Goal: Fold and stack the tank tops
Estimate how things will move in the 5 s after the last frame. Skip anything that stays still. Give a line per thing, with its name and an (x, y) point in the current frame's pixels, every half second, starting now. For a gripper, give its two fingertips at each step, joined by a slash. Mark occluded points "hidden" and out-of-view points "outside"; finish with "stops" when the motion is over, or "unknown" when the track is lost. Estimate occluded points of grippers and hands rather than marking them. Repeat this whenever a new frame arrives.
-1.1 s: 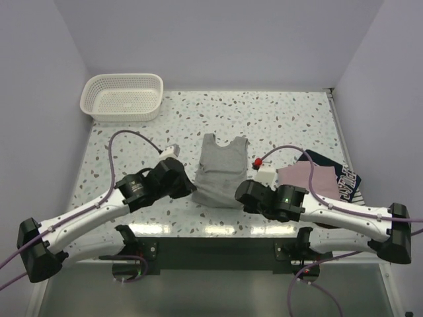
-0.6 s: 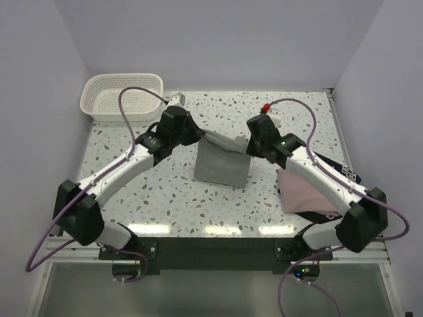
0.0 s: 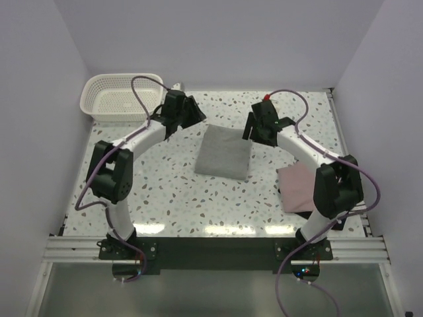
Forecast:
grey tank top: (224, 153) (224, 156) (224, 159) (223, 168) (223, 168) (223, 168) (223, 168) (234, 172) (269, 180) (286, 180) (296, 183)
robot's left gripper: (196, 121)/(205, 118) (212, 149)/(217, 149) (215, 170)/(218, 170) (235, 183)/(243, 183) (215, 160)/(225, 161) (194, 179)/(203, 180) (190, 182)/(200, 184) (186, 185)/(196, 188) (187, 188)/(196, 191) (188, 190)/(198, 193) (189, 191)/(198, 195)
robot's right gripper: (247, 138)/(263, 142) (241, 156)/(253, 158) (237, 145)/(249, 147) (226, 128)/(244, 129) (248, 157)/(265, 165) (241, 176)/(254, 187) (243, 177)/(244, 178) (261, 170)/(261, 170) (293, 169)/(293, 169) (308, 164)/(308, 164) (323, 167)/(324, 167)

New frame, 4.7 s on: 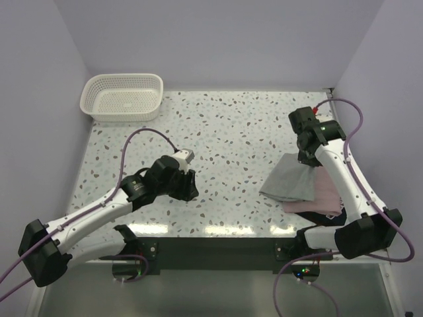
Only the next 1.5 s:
grey tank top: (291, 180) (300, 186) (303, 188) (303, 188)
robot's right gripper: (314, 164)/(314, 164) (329, 173)/(331, 173) (323, 168)/(346, 177) (271, 161)/(295, 165)

